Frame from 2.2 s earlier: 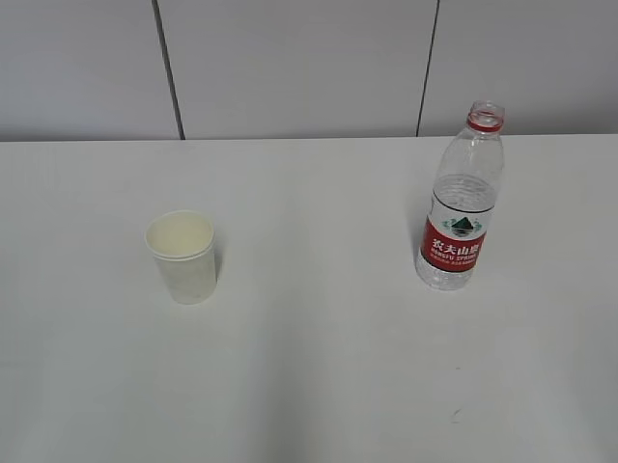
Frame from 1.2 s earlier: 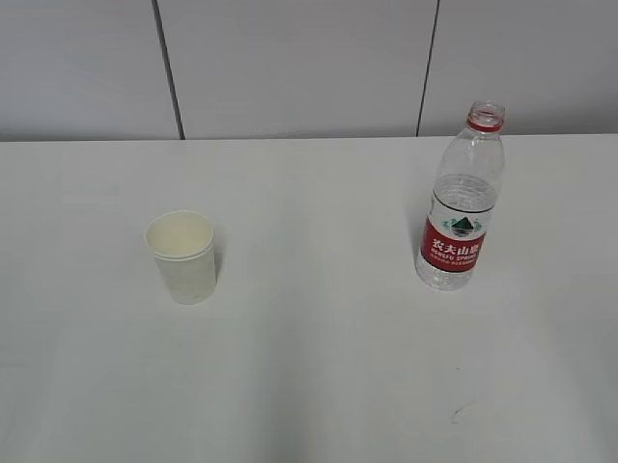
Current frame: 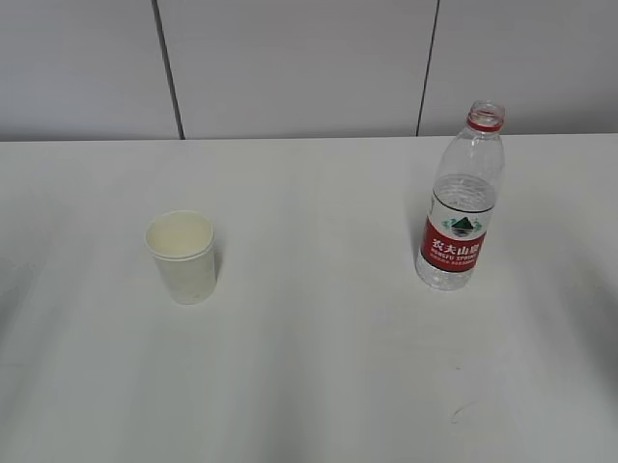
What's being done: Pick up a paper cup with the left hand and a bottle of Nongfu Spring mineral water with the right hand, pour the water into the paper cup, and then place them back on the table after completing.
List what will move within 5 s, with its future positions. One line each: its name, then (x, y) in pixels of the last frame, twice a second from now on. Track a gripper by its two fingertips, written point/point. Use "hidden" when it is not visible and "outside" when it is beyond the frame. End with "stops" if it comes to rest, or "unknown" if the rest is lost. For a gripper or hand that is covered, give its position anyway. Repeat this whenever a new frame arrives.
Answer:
robot's left gripper: outside outside outside outside/(6, 236) (74, 275)/(95, 287) (113, 280)/(153, 303) (140, 268)/(185, 291) (176, 246)/(216, 268) (189, 261)/(224, 281) (194, 264)/(219, 278) (197, 265)/(221, 279)

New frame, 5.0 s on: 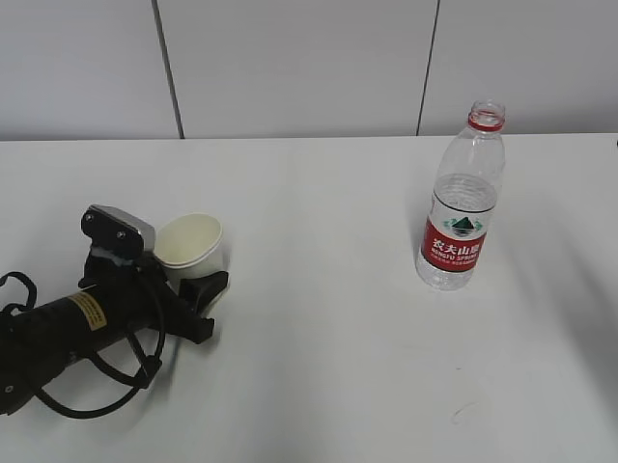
white paper cup: (191, 258) (192, 258) (192, 259) (191, 260) (190, 261) (213, 273) (243, 287) (291, 278) (333, 258) (349, 256) (364, 252)
clear water bottle with red label: (462, 201) (462, 201) (462, 201) (462, 197) (463, 194) (463, 191) (461, 188) (463, 179) (466, 168) (467, 162) (467, 159)
robot's left gripper: (197, 265)/(221, 279) (198, 266)/(222, 280) (198, 266)/(222, 281) (198, 269)/(221, 283) (198, 269)/(221, 283) (199, 269)/(222, 284) (240, 291)/(259, 312) (304, 285)/(323, 309) (344, 258)/(364, 282) (355, 256)/(375, 281) (373, 254)/(394, 280)
robot's right gripper: outside (516, 196)/(572, 177) (485, 226)/(534, 213) (455, 220)/(505, 207) (431, 203)/(474, 190) (430, 199)/(463, 188) (435, 197)/(462, 188) (437, 187)/(464, 171) (442, 181)/(467, 157) (443, 171)/(464, 139) (446, 168)/(464, 134)

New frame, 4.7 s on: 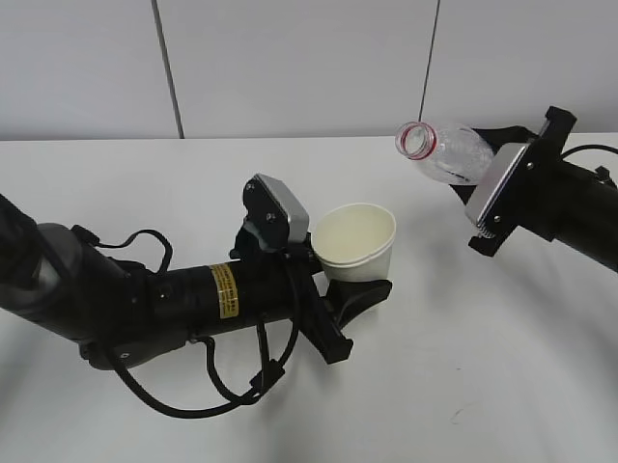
white paper cup: (355, 258) (370, 248) (376, 254) (374, 271) stops
robot's left gripper: (363, 261)/(383, 287) (375, 250)/(396, 277) (379, 256)/(399, 284) (377, 275)/(396, 302) stops
robot's right gripper: (445, 169)/(464, 136) (447, 168)/(463, 133) (449, 165)/(461, 130) (451, 163)/(462, 129) (453, 163)/(460, 130) (456, 161)/(463, 128) (458, 159)/(465, 126) stops

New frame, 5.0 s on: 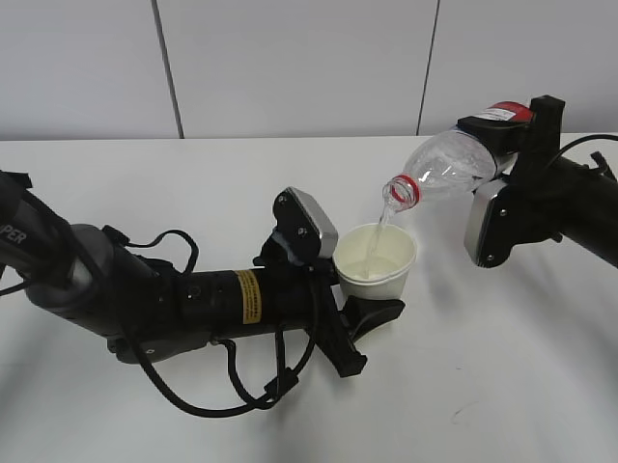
white paper cup: (374, 275) (374, 276) (373, 275) (369, 268) (364, 260) (353, 255) (321, 237) (277, 218) (235, 209) (194, 199) (191, 200)
clear water bottle with red label: (464, 155) (465, 155) (465, 154) (477, 155) (491, 148) (498, 146) (499, 147) stops
robot's left gripper: (377, 278)/(396, 305) (376, 278)/(395, 306) (376, 278)/(395, 305) (372, 272)/(392, 298) (366, 264)/(388, 288) (356, 265)/(378, 287) (325, 245)/(347, 263) (275, 222)/(297, 236) (228, 205)/(250, 216) (198, 206)/(222, 216) (195, 211)/(218, 220)
robot's right gripper: (460, 157)/(467, 124) (460, 157)/(467, 124) (456, 159)/(466, 125) (458, 162)/(476, 129) (466, 160)/(495, 138) (468, 153)/(499, 145) stops

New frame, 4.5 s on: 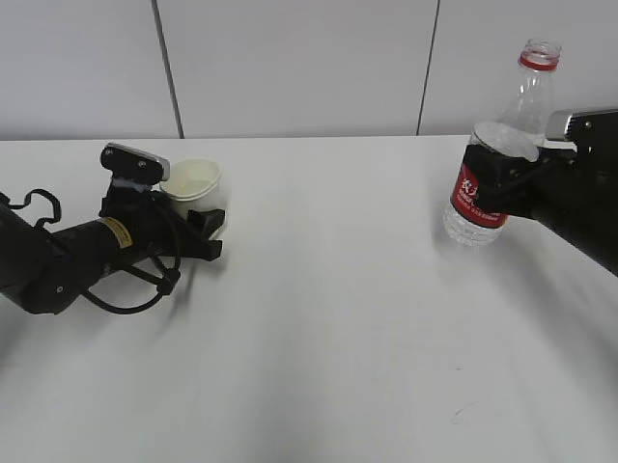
clear water bottle with red label: (503, 147) (504, 146) (504, 146) (504, 146) (502, 148) (497, 166) (495, 161) (472, 145) (432, 145) (425, 149) (425, 151)
robot's left gripper: (198, 206)/(221, 216) (195, 211)/(218, 220) (193, 210)/(218, 218) (187, 208)/(220, 218) (173, 196)/(208, 206) (175, 193)/(212, 203) (159, 195)/(198, 205) (142, 230)/(183, 242) (141, 235)/(182, 247) stops
robot's right gripper: (471, 154)/(501, 149) (472, 154)/(501, 149) (472, 154)/(502, 149) (472, 154)/(502, 149) (472, 154)/(501, 149) (467, 172)/(495, 167) (464, 169)/(492, 164) (453, 152)/(480, 147) (406, 156)/(430, 150) (402, 158)/(426, 152) (398, 160)/(431, 152)

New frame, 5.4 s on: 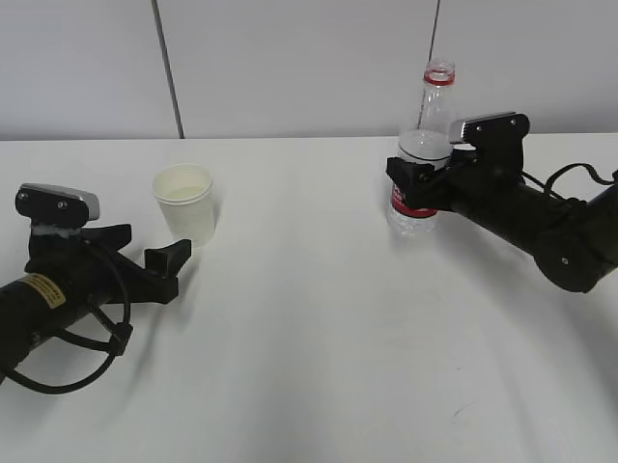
robot's left gripper: (141, 236)/(181, 247) (141, 236)/(181, 247) (140, 237)/(181, 250) (120, 210)/(164, 224) (62, 248)/(112, 257) outside/(27, 320) outside outside outside stops
robot's right gripper: (393, 166)/(432, 156) (402, 178)/(443, 169) (421, 188)/(465, 179) (463, 198)/(512, 187) (549, 216)/(611, 215) (608, 283)/outside outside outside outside stops

